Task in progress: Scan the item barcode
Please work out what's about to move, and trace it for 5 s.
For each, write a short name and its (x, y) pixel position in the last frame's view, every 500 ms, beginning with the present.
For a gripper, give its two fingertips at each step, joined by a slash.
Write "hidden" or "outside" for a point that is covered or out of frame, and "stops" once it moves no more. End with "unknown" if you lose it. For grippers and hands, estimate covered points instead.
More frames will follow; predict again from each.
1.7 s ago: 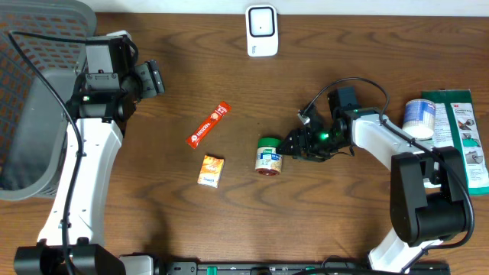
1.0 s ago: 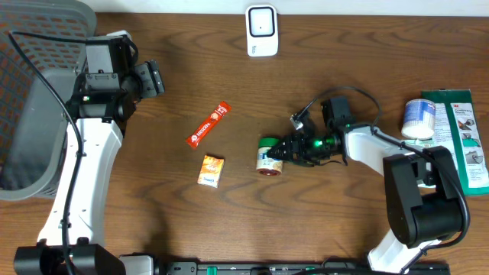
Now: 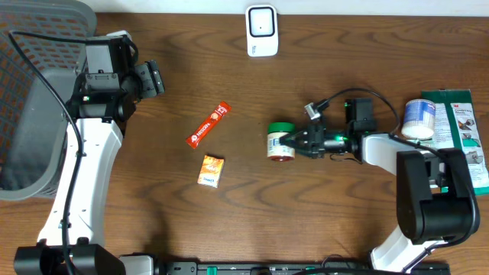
green-lidded jar: (281, 141) (285, 135) (291, 129) (296, 114) (301, 90) (307, 77) (277, 32) (249, 18) (251, 21) (259, 26) (282, 33)
robot's right gripper: (282, 141)/(283, 145) (287, 139)/(285, 144) (296, 131)/(293, 130) (300, 118)/(297, 112) (300, 109)/(311, 112) (306, 83)/(330, 81) (267, 36)/(288, 32) (238, 22)/(251, 13) (260, 30)/(270, 18) (257, 30)/(268, 19) (264, 44)/(280, 32)

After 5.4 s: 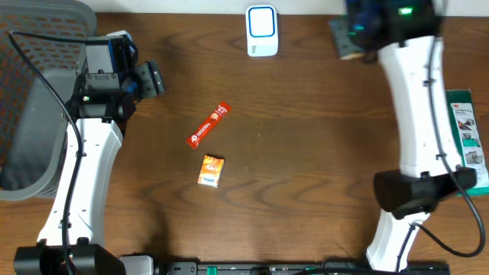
green-lidded jar: (350, 41) (377, 90) (385, 125) (390, 139) (395, 142) (396, 141) hidden (397, 141) stops
robot's right gripper: (343, 45)/(367, 40) (379, 88)/(402, 90) (372, 129)/(392, 130) (369, 141)/(404, 139) (369, 134)/(407, 132) (329, 127)/(359, 132) (252, 133)/(281, 137) (210, 164)/(226, 164) (211, 167)/(222, 169) (209, 170)/(223, 173) (206, 172)/(221, 175)

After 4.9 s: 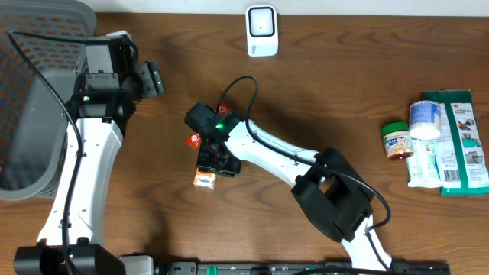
small orange tissue pack: (206, 173) (206, 173) (228, 162) (251, 152) (273, 141) (274, 144) (275, 145) (280, 144) (294, 136) (319, 111) (300, 66)
robot's right gripper: (205, 171)/(220, 174) (213, 173)/(213, 173) (225, 162)/(225, 162) (255, 142)/(255, 142) (280, 141)/(280, 141) (281, 144)/(281, 144) (281, 145)/(281, 145) (281, 145)/(281, 145) (299, 140)/(299, 140) (338, 108)/(338, 108) (323, 50)/(323, 50)

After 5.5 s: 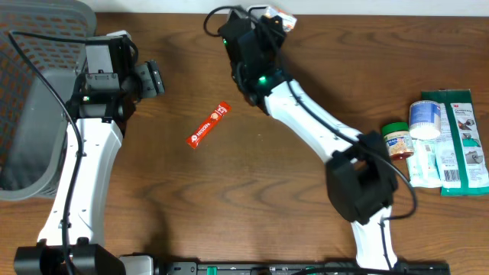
small orange tissue pack: (280, 18) (267, 19) (261, 17) (265, 17) (263, 16) (269, 8) hidden hidden (430, 131) (459, 178) hidden
robot's right gripper: (277, 21)/(277, 21) (263, 27)/(263, 27) (260, 24)/(260, 24) (267, 20)/(267, 20) (265, 18)/(265, 18) (270, 10)/(270, 10) (282, 13)/(282, 13) (354, 79)/(354, 79) (439, 126)/(439, 126) (441, 152)/(473, 170) (417, 131)/(450, 154)

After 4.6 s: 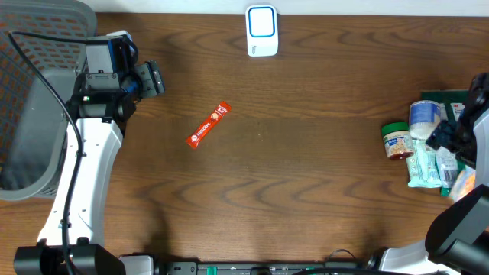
small orange tissue pack: (463, 184) hidden hidden hidden hidden hidden (466, 205) stops
robot's left gripper: (122, 80)/(154, 71) (122, 80)/(154, 71) (122, 80)/(154, 71) (122, 77)/(155, 68) (163, 126)/(187, 121) (176, 119)/(207, 125) (189, 133)/(208, 140) (197, 130)/(210, 135) stops
robot's right gripper: (439, 149)/(477, 170) (410, 130)/(439, 151) (326, 111)/(353, 123) (283, 118)/(314, 126) (302, 114)/(335, 125) (305, 114)/(338, 124) (323, 110)/(356, 123) stops

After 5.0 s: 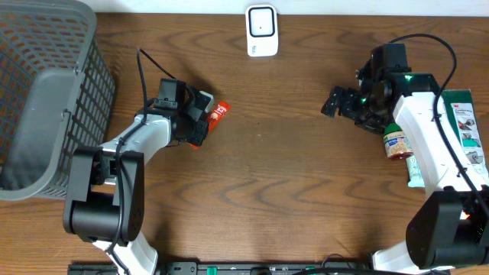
red coffee stick sachet: (209, 125) (212, 126) (211, 126) (209, 108) (206, 91) (212, 87) (215, 89) (214, 84) (233, 77) (254, 70) (254, 70)
robot's left gripper: (200, 131)/(206, 134) (201, 132)/(210, 136) (205, 136)/(206, 136) (208, 125)/(209, 125) (206, 102)/(206, 101) (213, 99)/(213, 99) (214, 109)/(214, 108) (213, 99)/(213, 99) (234, 93)/(234, 93) (251, 84)/(251, 84) (251, 84)/(251, 84)
robot's right gripper: (324, 110)/(356, 123) (323, 110)/(356, 123) (323, 111)/(356, 124) (327, 111)/(360, 123) (334, 113)/(366, 127) (363, 116)/(394, 135) (364, 119)/(396, 139) (363, 122)/(385, 135) (330, 106)/(335, 105) (285, 114)/(281, 98) (291, 110)/(289, 93)

